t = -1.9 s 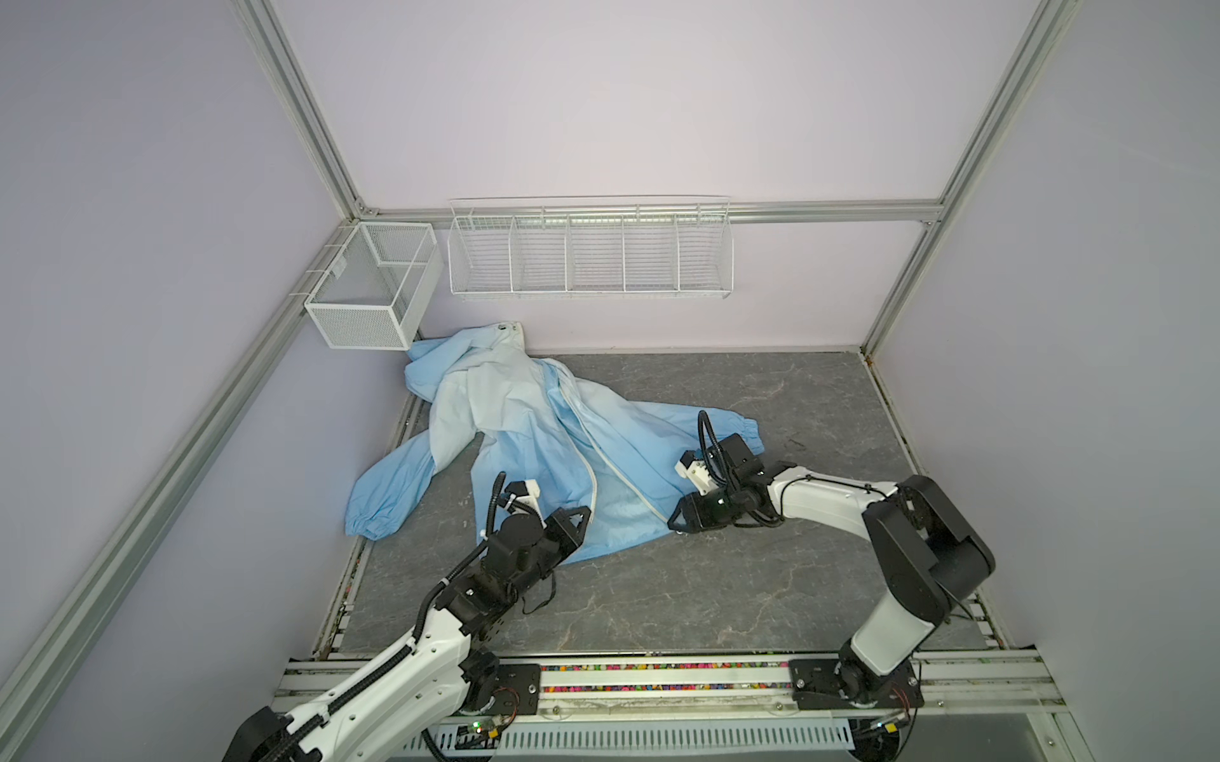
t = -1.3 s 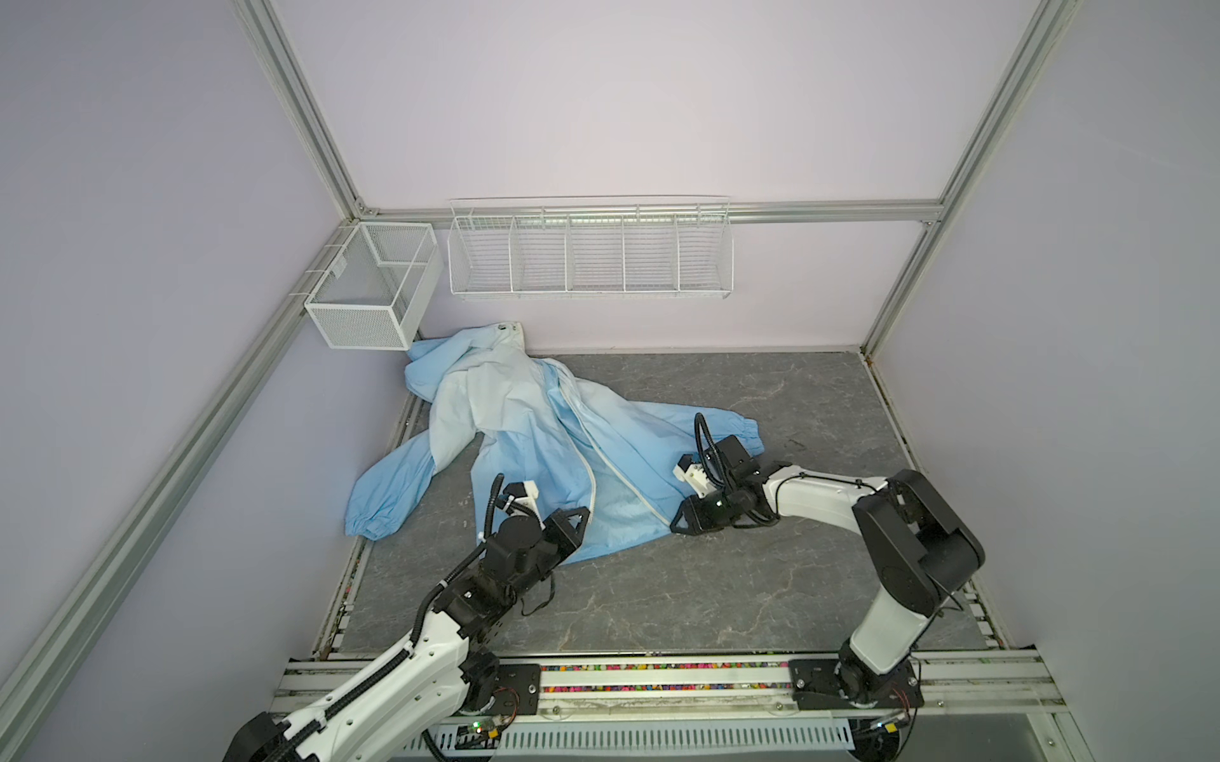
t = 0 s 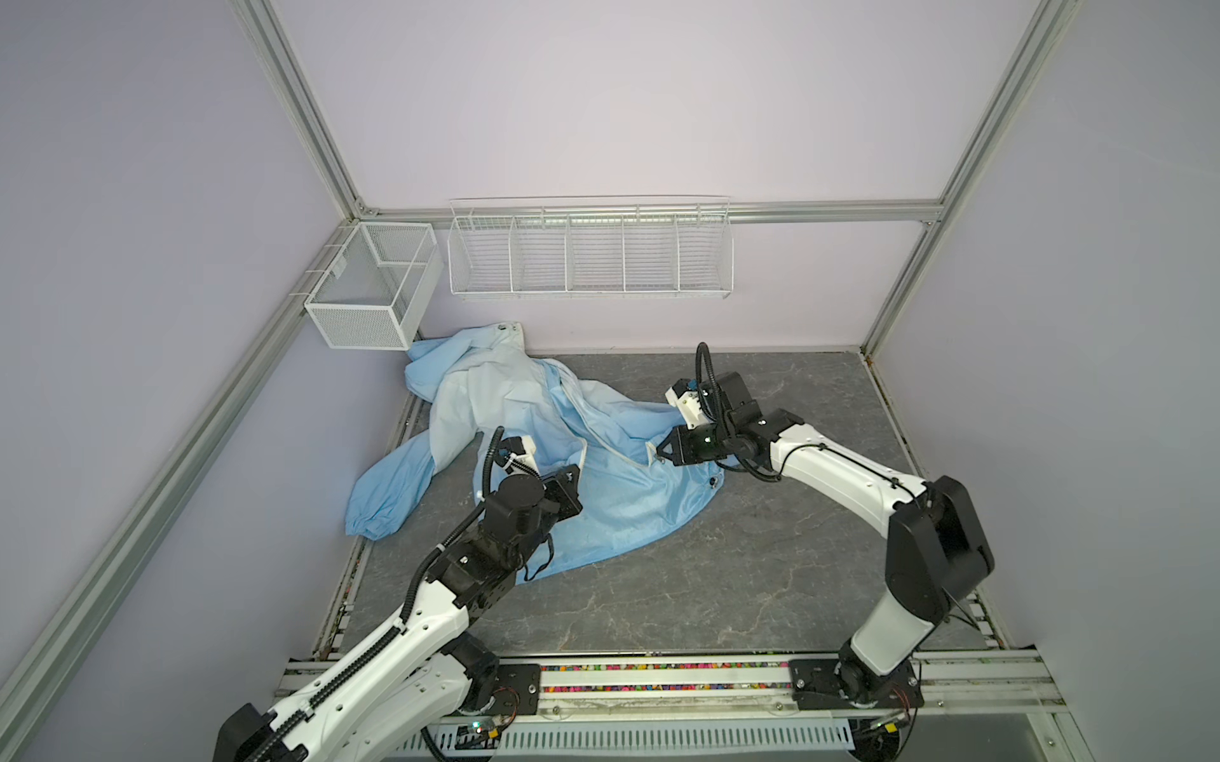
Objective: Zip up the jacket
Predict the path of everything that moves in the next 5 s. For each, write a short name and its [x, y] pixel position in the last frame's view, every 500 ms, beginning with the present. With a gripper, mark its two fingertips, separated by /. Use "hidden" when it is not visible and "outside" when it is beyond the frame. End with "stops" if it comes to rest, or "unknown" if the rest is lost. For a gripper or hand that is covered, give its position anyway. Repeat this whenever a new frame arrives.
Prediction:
left gripper: [576, 465]/[579, 469] [572, 447]/[575, 451] [580, 430]/[584, 434] [590, 400]/[594, 404] [595, 379]/[599, 381] [595, 371]/[600, 372] stops
right gripper: [656, 448]/[658, 453] [649, 431]/[651, 437] [632, 413]/[633, 419] [624, 383]/[624, 389] [619, 377]/[620, 382] [616, 374]/[618, 380] stops

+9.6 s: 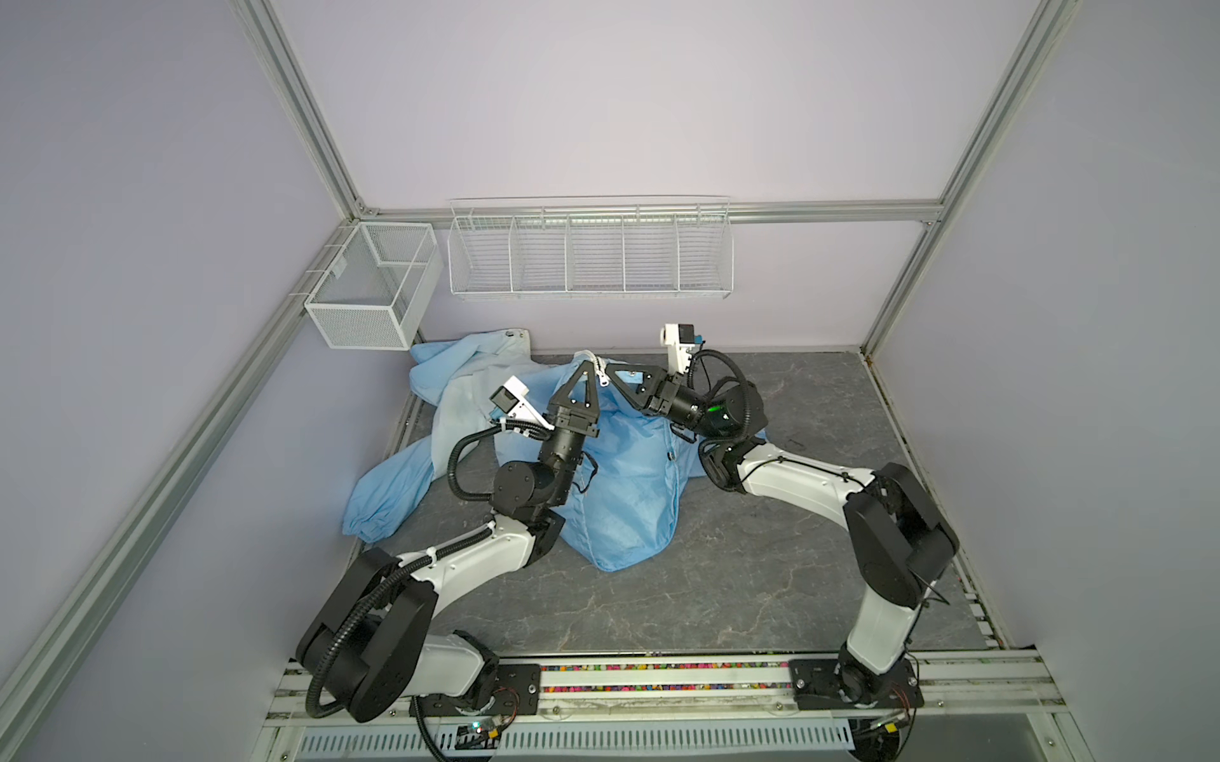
left gripper: [587, 360]/[593, 362] [587, 360]/[593, 362] [587, 360]/[593, 362] [585, 358]/[591, 360] [584, 362]/[590, 364] [581, 367]/[587, 369] [582, 363]/[588, 365] [587, 353]/[593, 355] [589, 364]/[595, 366] [591, 374]/[597, 376] [598, 405]/[604, 409]
right gripper: [606, 366]/[606, 371] [604, 362]/[604, 368] [602, 360]/[602, 366] [599, 360]/[599, 366] [598, 361]/[598, 367] [597, 363]/[597, 369] [597, 359]/[597, 365] [602, 351]/[600, 356] [598, 353]/[598, 359] [598, 362]/[599, 369] [624, 398]/[633, 417]

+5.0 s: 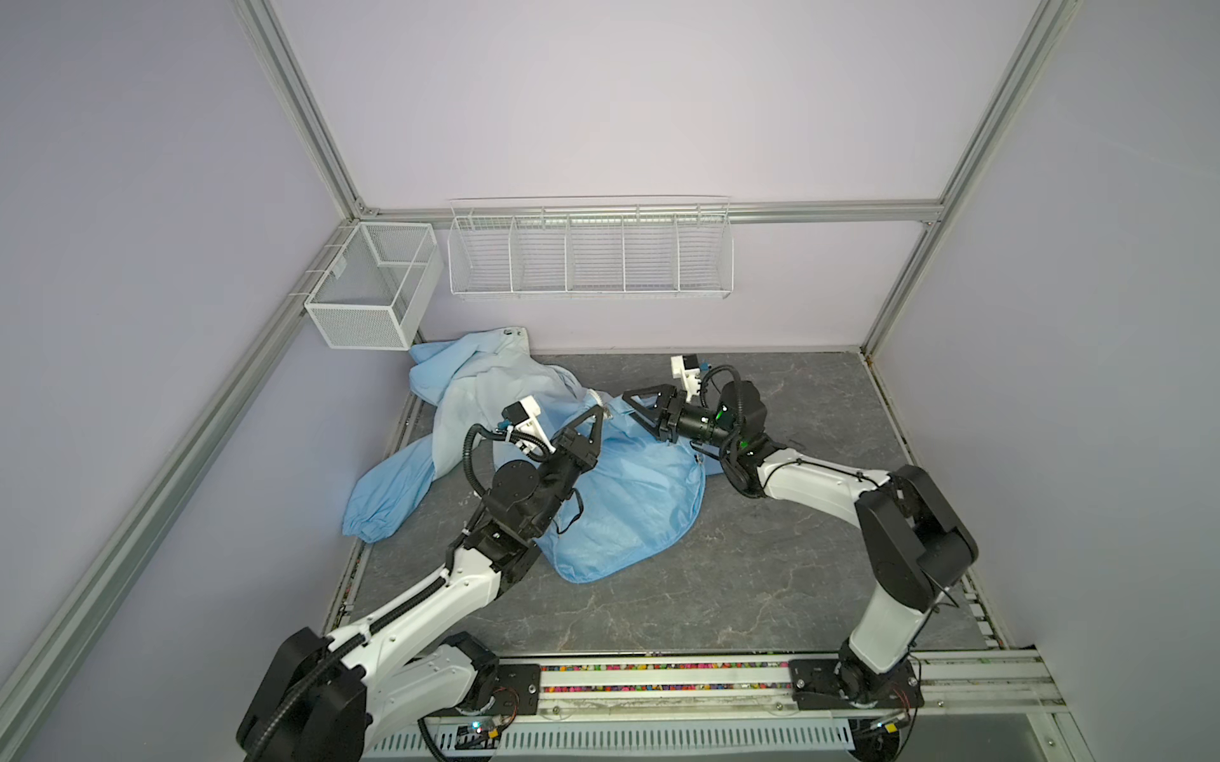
left gripper: [599, 404]/[604, 408] [589, 415]/[593, 421] [600, 425]/[604, 431] [606, 431]/[610, 436] stops
right gripper: [621, 394]/[631, 413] [667, 455]/[669, 463] [635, 451]/[642, 459] [610, 459]/[620, 467] [608, 457]/[618, 465] [610, 450]/[616, 455] stops

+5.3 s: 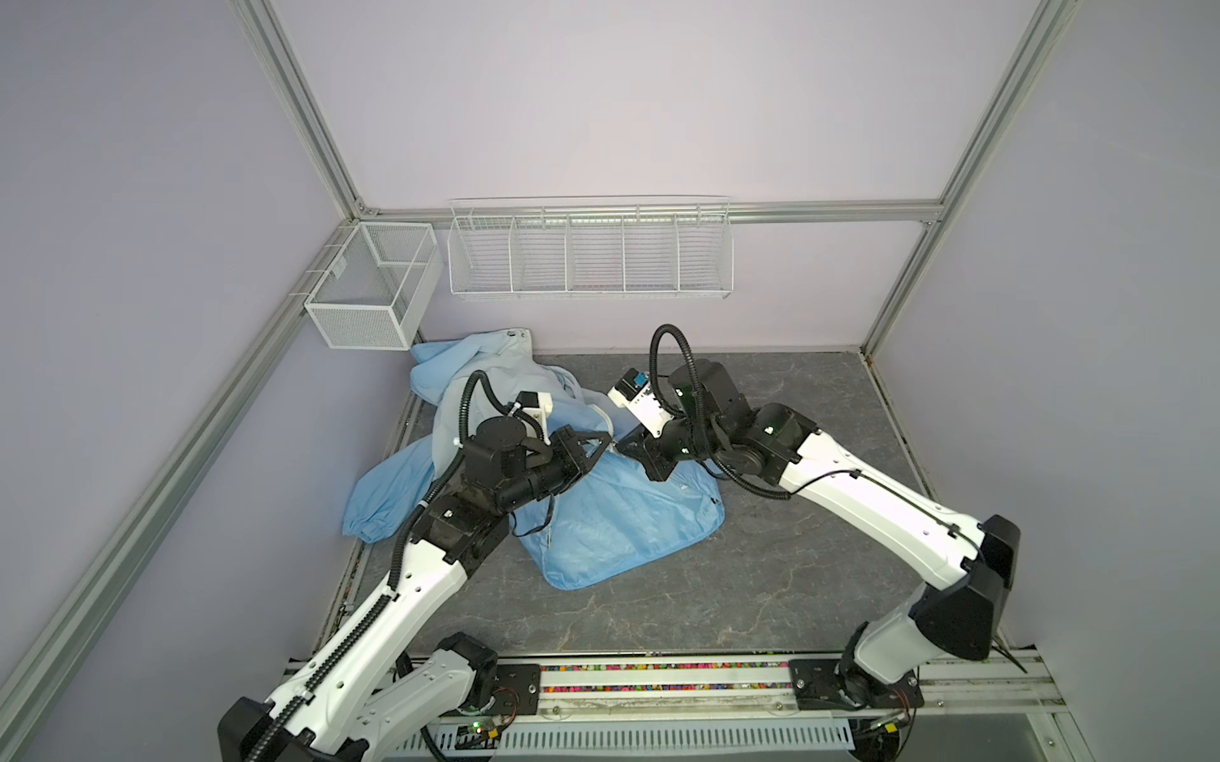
light blue jacket: [541, 457] [540, 459] [540, 461] [539, 463] [538, 465] [538, 467] [538, 467] [538, 467] [572, 470] [614, 475] [651, 477]
left gripper: [608, 432]/[612, 438] [605, 442]/[608, 448] [603, 451]/[605, 457] [594, 460]/[598, 465] [588, 464]/[592, 469] [584, 469]/[588, 474] [588, 478]/[591, 483] [590, 486]/[593, 492] [610, 454]/[612, 459] [635, 411]/[636, 417] [648, 381]/[648, 387]
right gripper: [616, 446]/[620, 450] [614, 447]/[618, 450] [612, 447]/[616, 451] [604, 453]/[608, 458] [596, 462]/[600, 467] [590, 467]/[594, 473] [594, 460]/[598, 465] [597, 447]/[600, 452] [639, 417]/[642, 423] [692, 387]/[693, 392] [728, 366]/[728, 372]

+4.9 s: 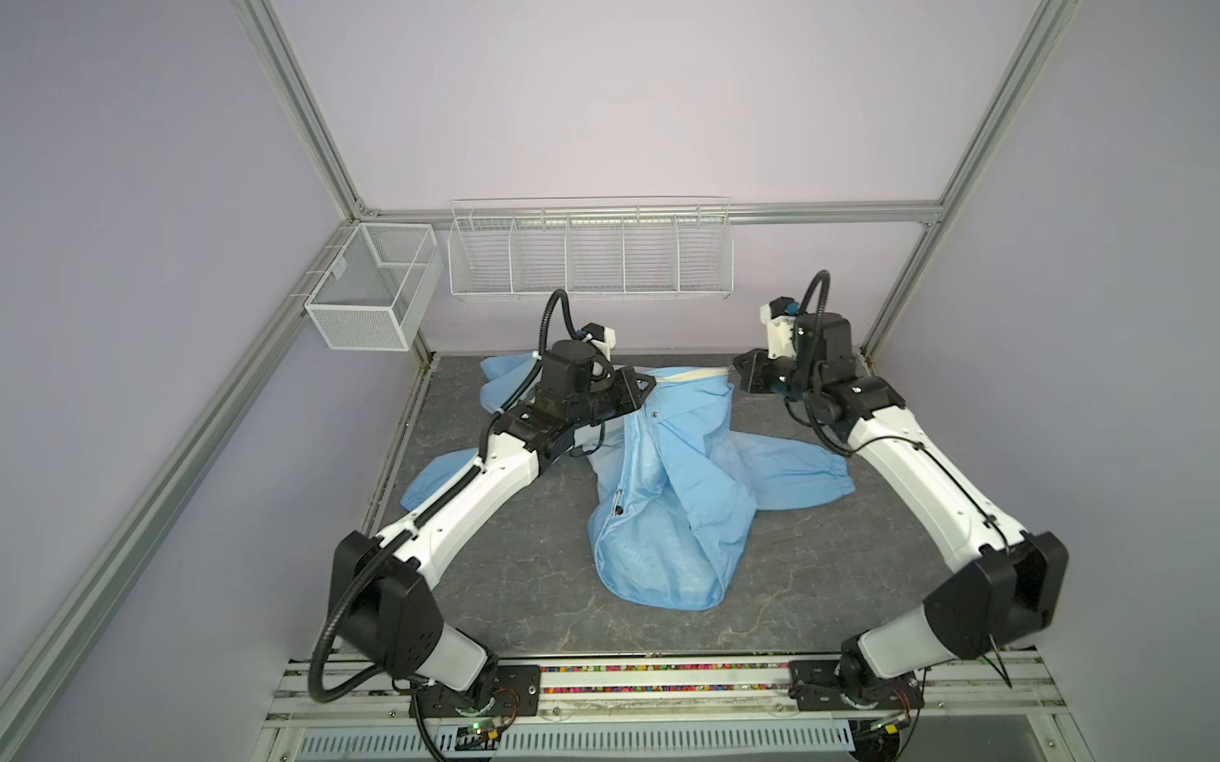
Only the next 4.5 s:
light blue jacket: [648, 478] [663, 474] [672, 472] [656, 481] [650, 484] [651, 484] [652, 482] [669, 458] [683, 456] [682, 469]
left gripper: [656, 377]/[656, 383] [615, 396]/[617, 402] [577, 417]/[579, 422] [546, 443]/[548, 449] [531, 454]/[533, 460] [528, 461]/[530, 466] [523, 463]/[525, 469] [514, 422]/[516, 428] [513, 414]/[515, 419] [525, 439]/[522, 456]
right gripper: [734, 362]/[734, 368] [702, 383]/[703, 389] [678, 399]/[680, 405] [685, 396]/[689, 401] [684, 384]/[690, 393] [668, 376]/[678, 387] [661, 372]/[670, 380] [713, 338]/[719, 345] [766, 363]/[779, 380] [761, 391]/[775, 408]

